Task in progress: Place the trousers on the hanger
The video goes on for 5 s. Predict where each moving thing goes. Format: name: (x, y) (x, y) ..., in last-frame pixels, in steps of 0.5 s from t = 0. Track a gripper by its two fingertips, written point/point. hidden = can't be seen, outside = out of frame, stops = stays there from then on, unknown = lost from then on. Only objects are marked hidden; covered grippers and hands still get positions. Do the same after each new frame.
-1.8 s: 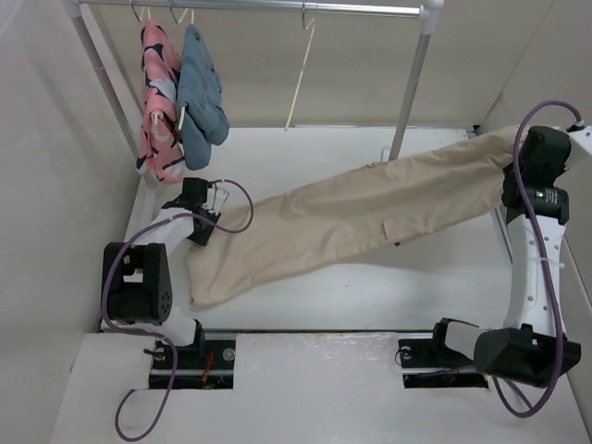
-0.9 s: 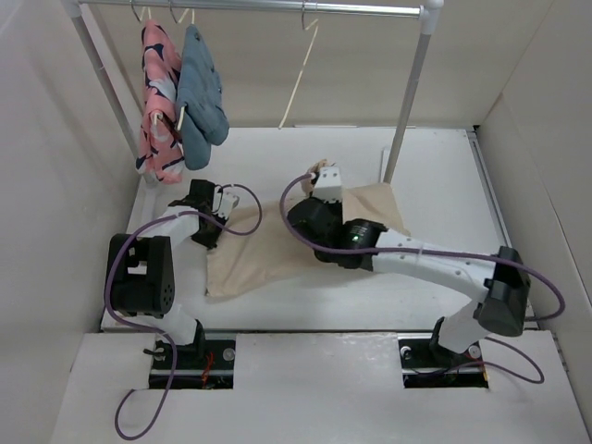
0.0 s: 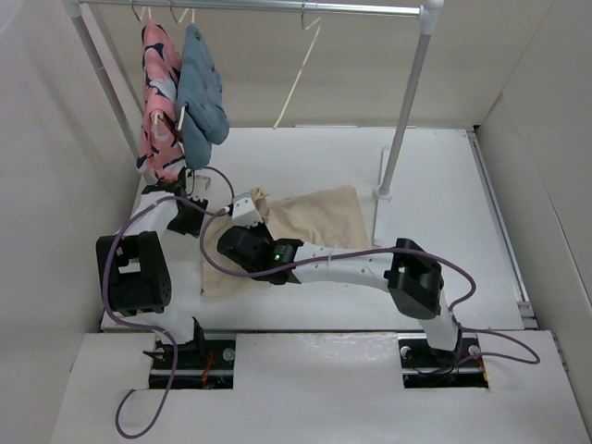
beige trousers: (285, 239) (285, 241) (283, 241) (282, 241) (281, 242) (280, 247) (278, 252) stops
cream clothes hanger: (300, 66) (300, 66) (299, 66) (299, 66) (299, 65) (298, 66) (298, 67) (299, 65) (296, 72) (293, 78) (289, 137)
robot's left gripper: (187, 233)/(198, 235) (175, 226)/(188, 228) (184, 221)/(203, 225) (190, 248)/(205, 253) (180, 246)/(197, 253) (173, 228)/(193, 238) (185, 224)/(205, 238) (188, 225)/(210, 239) (186, 235)/(209, 248) (184, 234)/(207, 248) (197, 217)/(218, 232)
robot's right gripper: (257, 230)/(258, 229) (216, 264)/(236, 244) (263, 255)/(288, 242) (335, 250)/(356, 254) (336, 265)/(356, 272) (339, 236)/(366, 245) (342, 114)/(370, 126) (281, 67)/(303, 87) (286, 65)/(286, 65) (274, 66)/(274, 66) (274, 147)/(274, 147)

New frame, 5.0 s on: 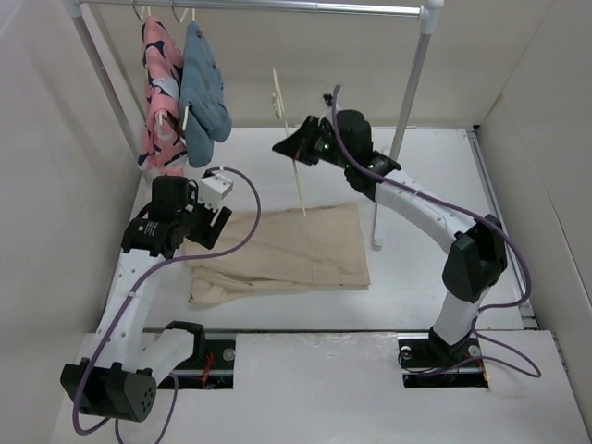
cream clothes hanger: (289, 139) (296, 231) (301, 236) (299, 238) (291, 244) (280, 247) (275, 246) (278, 248) (280, 249) (287, 245) (289, 244)
robot's left gripper: (197, 217)/(218, 232) (245, 195)/(264, 214) (270, 216)/(283, 220) (276, 211)/(283, 213) (275, 217)/(276, 218) (265, 227)/(267, 227) (254, 225)/(256, 225) (262, 224)/(263, 223) (271, 220)/(272, 219) (282, 214)/(283, 212) (282, 217)/(283, 215)
robot's right gripper: (274, 147)/(274, 147) (289, 239)/(289, 239) (292, 239)/(293, 240) (291, 246)/(291, 246) (290, 246)/(291, 247) (281, 243)/(300, 246) (335, 241)/(361, 252) (348, 264)/(372, 278) (346, 261)/(369, 275) (350, 259)/(372, 272) (353, 258)/(375, 271)

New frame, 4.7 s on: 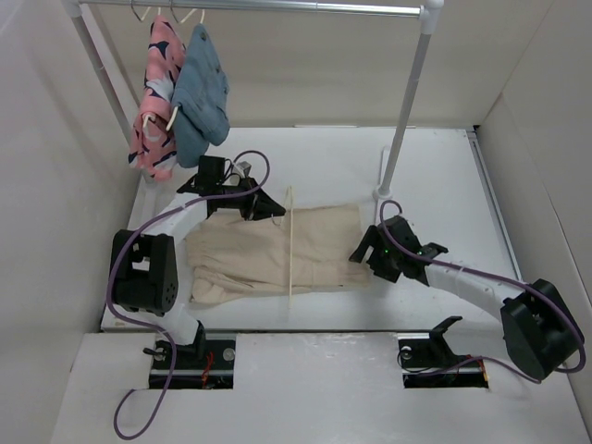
beige trousers: (278, 253) (267, 252) (257, 251) (247, 252) (244, 250) (243, 250) (235, 247) (240, 243) (243, 241) stops
cream clothes hanger: (290, 243) (289, 245) (288, 247) (284, 248) (275, 246) (277, 244) (267, 239) (275, 238) (280, 240) stops
robot's left gripper: (284, 212)/(285, 210) (275, 223)/(276, 221) (269, 223)/(270, 221) (264, 219)/(266, 217) (261, 214)/(263, 213) (265, 214)/(266, 212) (266, 208)/(267, 206) (278, 204)/(280, 203) (277, 210)/(279, 209) stops
robot's right gripper: (351, 258)/(374, 271) (353, 260)/(374, 271) (323, 240)/(323, 240) (277, 287)/(285, 283) (279, 220)/(284, 218) (270, 224)/(270, 224) (256, 238)/(256, 238) (266, 223)/(266, 223) (283, 205)/(291, 208) (276, 211)/(282, 215) (272, 212)/(274, 214)

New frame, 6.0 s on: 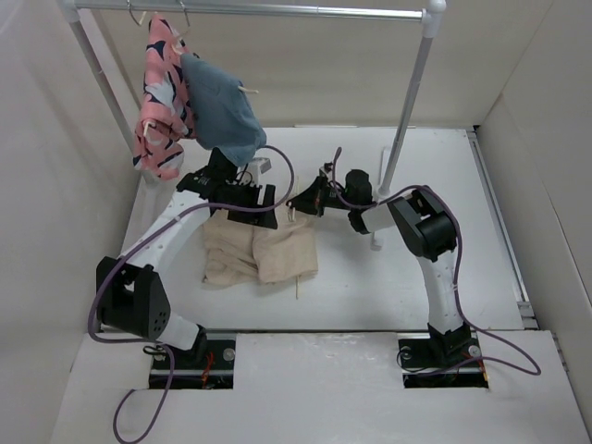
beige trousers: (261, 245) (261, 245) (262, 244) (261, 252) (262, 255) (263, 259) stops
cream clothes hanger: (297, 234) (297, 234) (298, 235) (303, 257) stops
robot's left gripper: (257, 221)/(277, 226) (256, 232)/(273, 238) (264, 235)/(265, 236) (265, 229)/(266, 230) (235, 233)/(237, 234) (219, 233)/(232, 239) (209, 221)/(225, 235) (238, 237)/(246, 254) (300, 196)/(298, 217) (307, 198)/(298, 214) (306, 212)/(303, 216)
robot's right gripper: (286, 205)/(286, 205) (285, 205)/(285, 205) (291, 206)/(291, 206) (299, 233)/(299, 233) (313, 241)/(313, 241) (312, 240)/(312, 240) (306, 237)/(306, 237) (302, 239)/(302, 239) (297, 240)/(297, 240) stops

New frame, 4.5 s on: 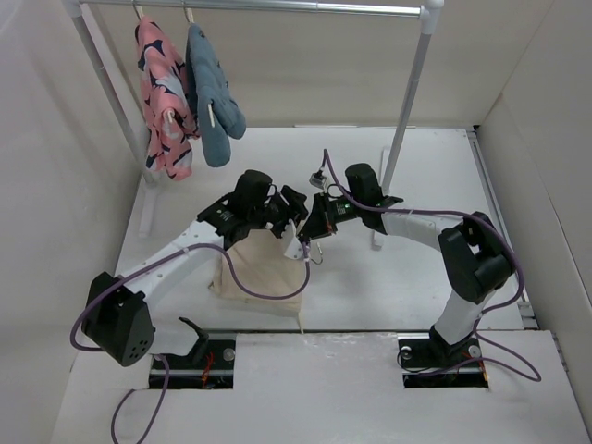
beige trousers: (263, 259) (262, 261) (262, 263) (280, 275) (295, 285) (300, 287) (309, 285) (319, 280) (328, 273) (333, 257) (339, 243)
cream clothes hanger: (305, 259) (305, 260) (306, 260) (322, 257) (334, 255) (338, 255) (343, 250) (348, 244) (351, 235) (350, 222) (354, 212)
robot's left gripper: (307, 199)/(298, 214) (305, 212)/(303, 215) (304, 212)/(301, 216) (304, 210)/(301, 216) (305, 217)/(304, 220) (306, 218)/(305, 221) (306, 217)/(305, 220) (308, 211)/(308, 215) (309, 201)/(309, 205) (305, 195)/(305, 198) (304, 182)/(305, 186)
robot's right gripper: (296, 241)/(296, 241) (296, 240)/(296, 240) (295, 238)/(295, 238) (297, 235)/(297, 236) (302, 226)/(307, 229) (317, 205)/(329, 208) (357, 210)/(376, 200) (338, 256)/(354, 239) (341, 252)/(344, 248) (337, 244)/(359, 229) (344, 235)/(368, 216)

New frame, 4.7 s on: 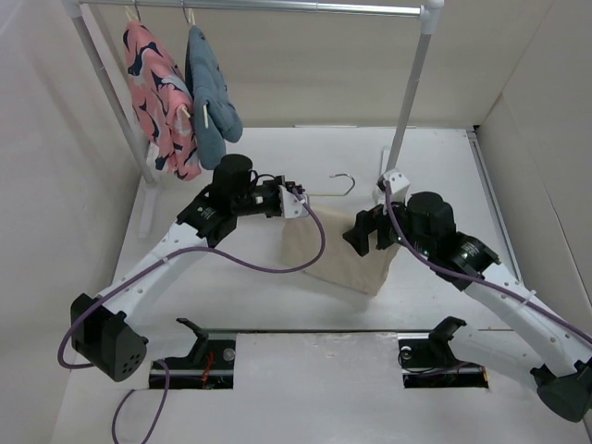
beige trousers: (338, 248) (339, 240) (341, 232) (350, 166) (358, 112) (364, 94) (360, 90) (369, 106) stops
cream clothes hanger: (352, 216) (355, 208) (359, 200) (370, 135) (383, 78) (389, 62) (383, 60) (391, 71) stops
robot's left gripper: (305, 190)/(305, 194) (303, 182)/(303, 186) (299, 145)/(311, 181) (274, 130)/(300, 169) (266, 170)/(289, 207) (263, 187)/(286, 221) (261, 191)/(285, 224) (261, 193)/(284, 226) (257, 195)/(282, 226) (229, 217)/(261, 233) (212, 231)/(245, 235)
robot's right gripper: (343, 234)/(368, 219) (352, 230)/(360, 223) (358, 226)/(361, 225) (365, 160)/(368, 158) (380, 101)/(383, 100) (382, 87)/(385, 87) (364, 88)/(379, 90) (370, 96)/(406, 98) (389, 110)/(427, 111) (460, 189)/(490, 201) (436, 241)/(450, 263)

